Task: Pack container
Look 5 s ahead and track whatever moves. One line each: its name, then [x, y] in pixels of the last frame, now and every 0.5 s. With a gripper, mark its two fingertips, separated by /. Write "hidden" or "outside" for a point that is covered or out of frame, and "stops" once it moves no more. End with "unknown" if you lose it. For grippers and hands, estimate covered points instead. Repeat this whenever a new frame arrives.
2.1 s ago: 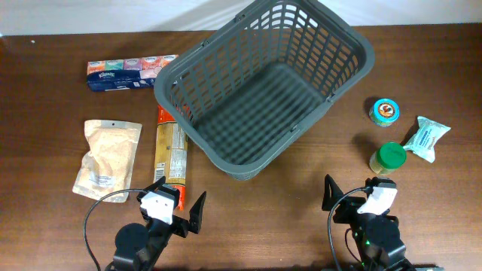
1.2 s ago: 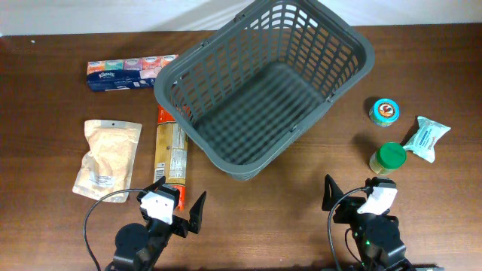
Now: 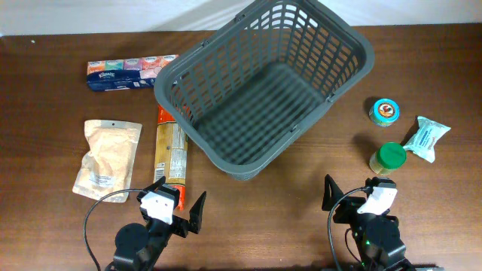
grey plastic basket: [264, 87] [264, 87] [264, 87] [264, 87] [264, 87] [264, 87] [265, 87] [266, 87] [274, 89] stops
robot's left gripper: [168, 179]/[204, 192] [168, 179]/[204, 192] [168, 179]/[204, 192] [168, 179]/[204, 192] [168, 179]/[204, 192] [168, 179]/[204, 192] [168, 179]/[204, 192] [169, 179]/[204, 192] [182, 179]/[216, 200] [174, 196]/[210, 217] [176, 197]/[211, 222]
robot's right gripper: [328, 177]/[364, 180] [328, 177]/[364, 180] [324, 179]/[359, 180] [310, 179]/[345, 177] [321, 91]/[324, 90] [335, 54]/[335, 54] [354, 58]/[354, 58] [355, 71]/[355, 71] [356, 86]/[356, 86] [369, 59]/[369, 59] [367, 61]/[367, 61]

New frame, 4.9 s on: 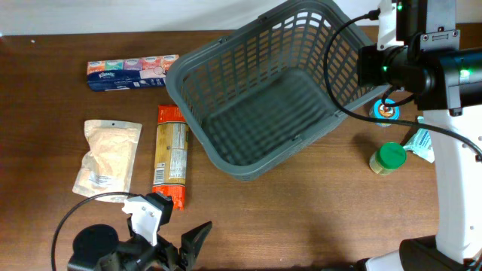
grey plastic basket: [274, 89] [274, 89] [274, 89] [274, 89] [274, 83] [274, 76] [274, 73] [278, 74] [283, 75] stops
robot's left gripper: [175, 201]/[210, 223] [196, 208]/[196, 209] [221, 197]/[221, 197] [248, 190]/[248, 190] [240, 162]/[240, 162] [216, 137]/[216, 137] [208, 129]/[208, 129] [206, 128]/[206, 128] [204, 130]/[204, 130] [184, 143]/[184, 143] [151, 155]/[151, 155]
robot's right gripper: [368, 61]/[368, 61] [364, 62]/[364, 62] [364, 62]/[364, 62] [364, 62]/[364, 62] [364, 62]/[364, 62] [364, 65]/[364, 65] [353, 69]/[353, 69] [346, 89]/[346, 89] [343, 95]/[343, 95] [368, 93]/[368, 93] [387, 128]/[387, 128]

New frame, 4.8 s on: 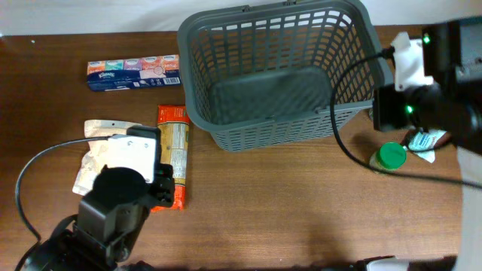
robot's left gripper: [159, 148]/[159, 148] [141, 159]/[141, 159] [135, 159]/[140, 159] [130, 169]/[135, 169] [121, 168]/[129, 167] [88, 139]/[99, 136] [97, 111]/[108, 103] [99, 76]/[114, 60] [124, 71]/[141, 42] [133, 82]/[143, 51] [133, 82]/[139, 51]
robot's right gripper: [377, 105]/[377, 105] [399, 161]/[399, 161] [380, 190]/[419, 197] [373, 204]/[422, 212] [377, 208]/[427, 215] stops

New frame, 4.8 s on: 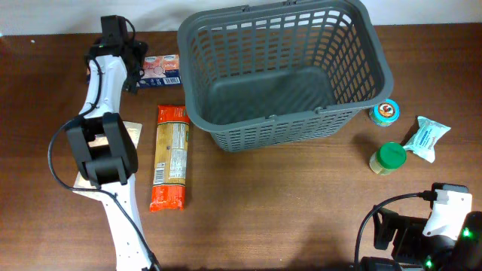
grey plastic basket: [283, 75] [283, 75] [283, 75] [283, 75] [296, 79] [309, 84] [320, 87] stops
Kleenex tissue multipack: [134, 73] [128, 58] [122, 43] [117, 19] [153, 13] [192, 11] [241, 17] [317, 53] [309, 73] [299, 101] [299, 101]
robot's left gripper: [133, 81]/[140, 50] [135, 75]/[138, 60] [134, 67]/[135, 63] [115, 5]/[118, 2] outside outside [288, 2]/[290, 8] [319, 55]/[319, 60] [307, 24]/[313, 69] [257, 28]/[265, 33] [256, 67]/[256, 67]

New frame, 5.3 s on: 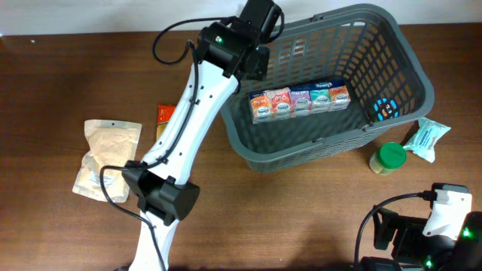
grey plastic basket: [320, 87] [309, 82] [294, 79] [277, 77] stops
Kleenex tissue multipack: [299, 101] [290, 97] [280, 93] [268, 90] stops
beige grain pouch: [108, 160] [108, 160] [108, 160] [108, 160] [108, 160] [108, 160] [108, 160] [108, 160] [108, 154] [105, 142] [150, 115]
robot's left gripper: [245, 62]/[245, 62] [224, 50]/[224, 50] [192, 42]/[192, 42] [182, 37]/[182, 37] [82, 79]/[82, 79] [62, 196]/[76, 187] [75, 188]/[108, 159] [97, 167]/[126, 146] [112, 154]/[119, 149] [111, 142]/[112, 142] [155, 14]/[156, 14]

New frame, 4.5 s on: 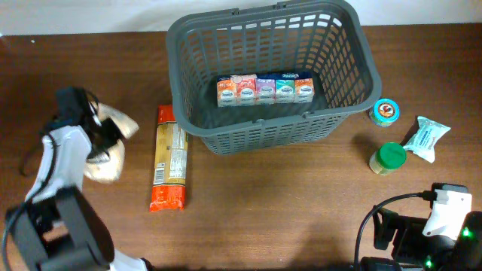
beige grain pouch: [105, 142] [150, 115] [195, 88] [240, 60] [242, 75] [237, 94] [232, 103] stops
robot's left gripper: [111, 142]/[112, 142] [155, 14]/[156, 14] [245, 39]/[245, 38] [247, 56]/[248, 56] [251, 68]/[251, 68] [240, 83]/[245, 66] [230, 75]/[245, 35] [138, 68]/[197, 71] [97, 179]/[149, 166] [138, 198]/[178, 185] [151, 193]/[187, 181]

